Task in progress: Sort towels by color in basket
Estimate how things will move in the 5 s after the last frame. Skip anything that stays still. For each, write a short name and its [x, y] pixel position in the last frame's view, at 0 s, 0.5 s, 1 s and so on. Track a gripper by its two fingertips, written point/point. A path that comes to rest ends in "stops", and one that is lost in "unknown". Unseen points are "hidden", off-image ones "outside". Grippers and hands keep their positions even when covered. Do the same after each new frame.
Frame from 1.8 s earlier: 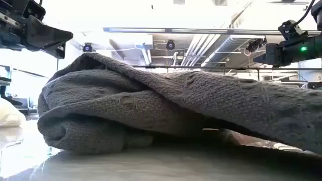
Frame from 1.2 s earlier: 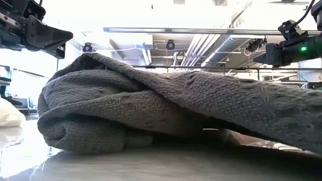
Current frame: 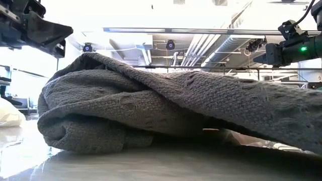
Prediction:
robot's left gripper: [73, 30]/[73, 30] [79, 14]/[79, 14] [104, 17]/[104, 17] [106, 12]/[106, 12] outside outside [17, 17]/[9, 8] outside outside outside outside

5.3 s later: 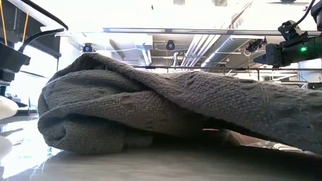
white towel: [2, 111] [8, 109] [14, 107] [23, 92] [56, 43] [90, 31] [87, 34] [75, 61] [73, 75] hidden hidden
robot's left gripper: outside outside outside [6, 88]/[4, 88] [74, 34]/[74, 34] [89, 15]/[90, 15] [83, 19]/[83, 19] [74, 49]/[74, 49] [76, 69]/[77, 69] [73, 79]/[77, 83] [71, 74]/[76, 78]

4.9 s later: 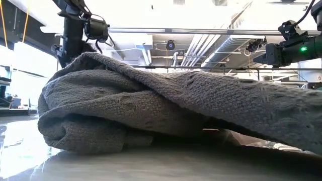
robot's left gripper: [67, 75]/[72, 79] [75, 88]/[77, 89] [73, 99]/[73, 99] [76, 85]/[79, 86] [89, 62]/[92, 62] [108, 39]/[110, 37] [114, 28]/[114, 23] [111, 28]/[111, 23] [111, 31]/[111, 26] [111, 30]/[111, 25] [111, 28]/[111, 22]
robot's right gripper: [254, 61]/[254, 60] [254, 60]/[254, 60] [254, 60]/[254, 60] [254, 60]/[254, 60] [254, 60]/[254, 60] [254, 60]/[254, 60] [254, 60]/[254, 60] [254, 60]/[254, 60] [254, 60]/[254, 60] [251, 59]/[251, 59] [250, 35]/[250, 35]

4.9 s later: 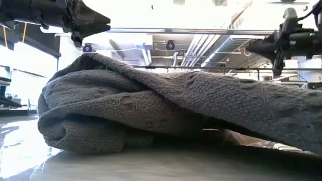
robot's left gripper: [111, 27]/[111, 22] [110, 29]/[109, 23] [112, 23]/[111, 16] [112, 22]/[112, 16] [112, 22]/[112, 16] [112, 23]/[111, 18] [112, 26]/[111, 21] stops
robot's right gripper: [246, 46]/[246, 46] [270, 2]/[270, 2] outside outside outside [212, 8]/[210, 11] outside/[298, 45] outside outside outside outside

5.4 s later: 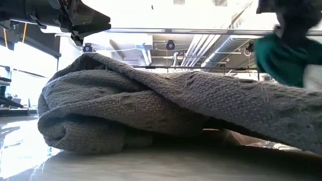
green towel: [293, 63] [279, 61] [265, 59] [260, 77] [258, 101] hidden hidden hidden hidden hidden hidden
robot's right gripper: [270, 53]/[270, 53] [240, 28]/[240, 28] [247, 44]/[247, 44] [246, 71]/[247, 71] [247, 92]/[248, 92] [244, 98]/[253, 99] [244, 88]/[252, 90] [270, 92]/[275, 91] [267, 102]/[271, 101] [258, 82]/[264, 81] [225, 45]/[228, 50]

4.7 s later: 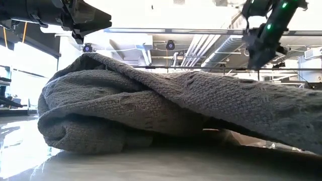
pink towel: [232, 130] [232, 130] [232, 130] [231, 130] [219, 126] [204, 109] [189, 91] [183, 85] [183, 86] [183, 87] [168, 81]
robot's left gripper: [112, 24]/[112, 18] [112, 24]/[112, 18] [112, 24]/[112, 18] [112, 22]/[111, 17] [111, 20]/[111, 20] outside [163, 17]/[163, 27] [186, 39]/[191, 52] [183, 52]/[188, 62] [184, 75]/[185, 75] [161, 71]/[162, 72]
robot's right gripper: [247, 68]/[253, 69] [216, 45]/[217, 50] [210, 95]/[213, 94] [215, 124]/[217, 122] [192, 111]/[192, 111] [165, 66]/[166, 67] [175, 66]/[175, 66] [175, 43]/[174, 43] [175, 35]/[175, 36] [176, 54]/[175, 57] [197, 26]/[192, 39]

